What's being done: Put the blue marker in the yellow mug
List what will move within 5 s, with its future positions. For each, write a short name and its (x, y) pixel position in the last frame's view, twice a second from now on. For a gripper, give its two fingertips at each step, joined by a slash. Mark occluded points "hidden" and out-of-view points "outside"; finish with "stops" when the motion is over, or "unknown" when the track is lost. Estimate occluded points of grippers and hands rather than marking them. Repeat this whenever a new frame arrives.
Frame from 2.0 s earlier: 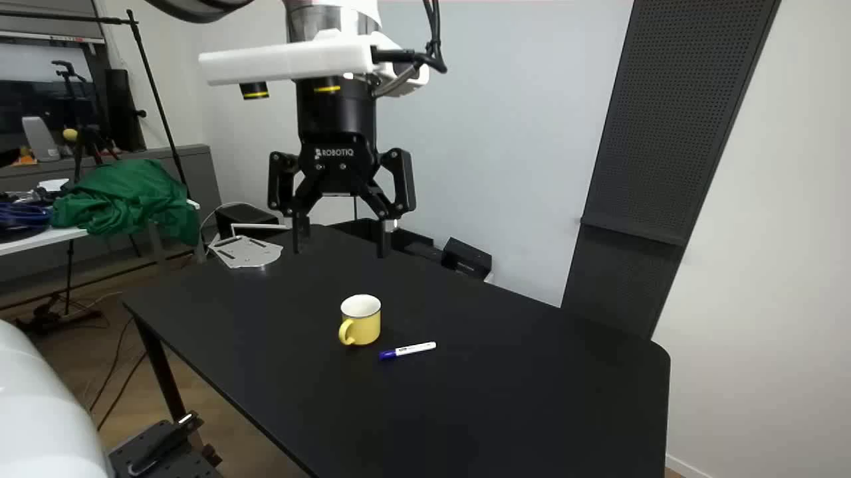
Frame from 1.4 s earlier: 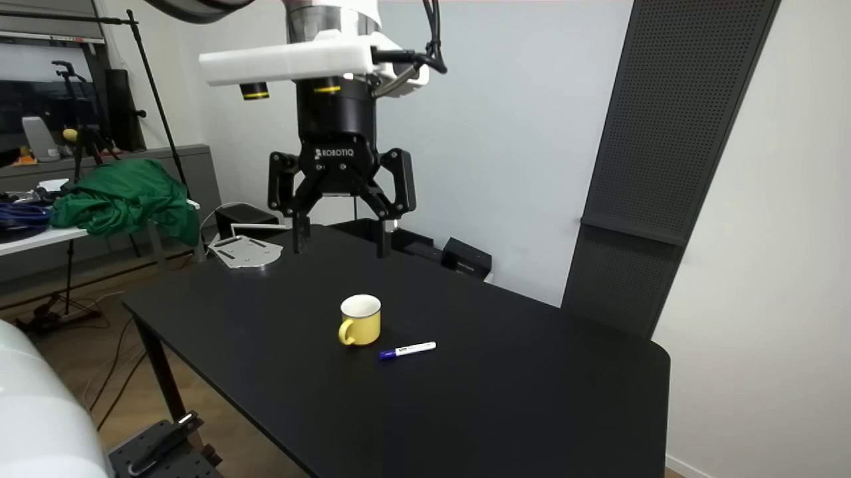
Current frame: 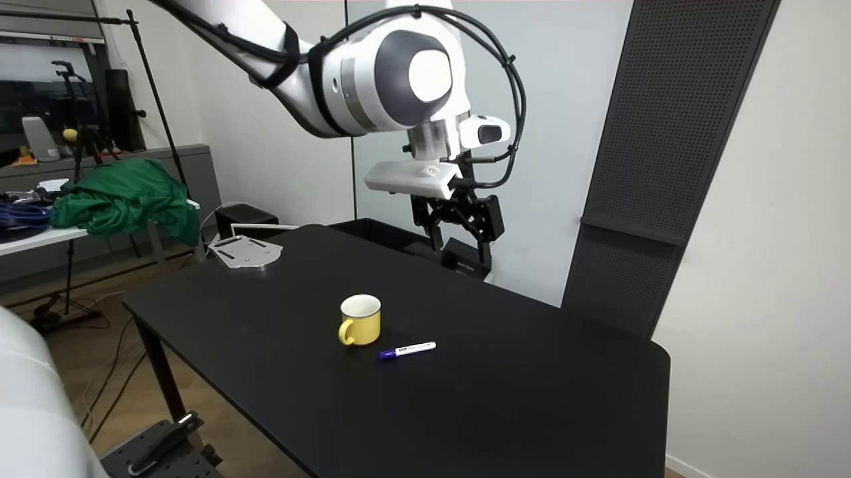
blue-capped white marker: (407, 351) (407, 351) (407, 351) (407, 351) (407, 351) (407, 351) (407, 351) (407, 350) (406, 347) (416, 314) (415, 286)
gripper: (484, 258)/(440, 248) (463, 262)/(424, 251) (463, 274)/(427, 260) (453, 316)/(425, 296) (434, 331)/(411, 309) (423, 347)/(403, 323) (419, 355)/(403, 333) (413, 355)/(407, 346) (410, 348)/(407, 343) (422, 317)/(418, 314) (423, 277)/(418, 275)

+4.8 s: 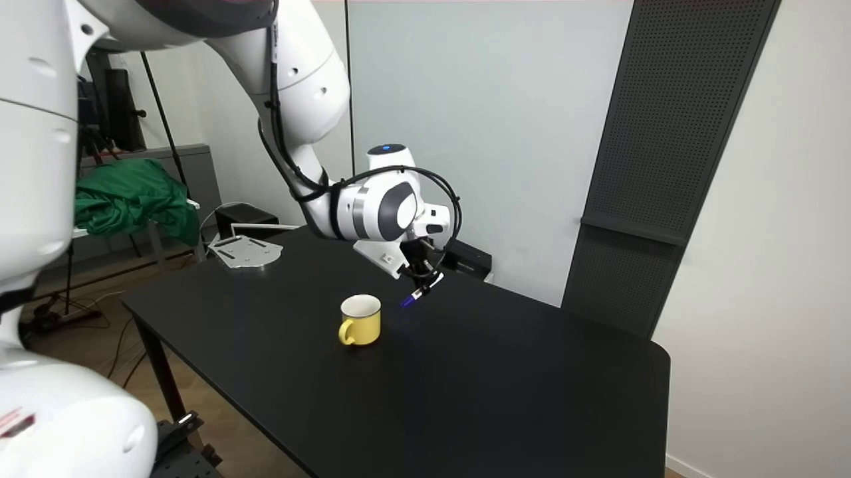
blue-capped white marker: (422, 291) (405, 279) (391, 268) (388, 270) (386, 272) (379, 274) (369, 280) (369, 283) (369, 289) (367, 294) (365, 300)
gripper: (426, 291)/(421, 287) (412, 266)/(407, 264) (392, 269)/(387, 267) (379, 274)/(374, 272) (396, 273)/(391, 271) (381, 273)/(376, 272) (371, 277)/(366, 276) (373, 280)/(368, 279) (371, 288)/(366, 287) (372, 291)/(367, 289) (376, 296)/(361, 291)

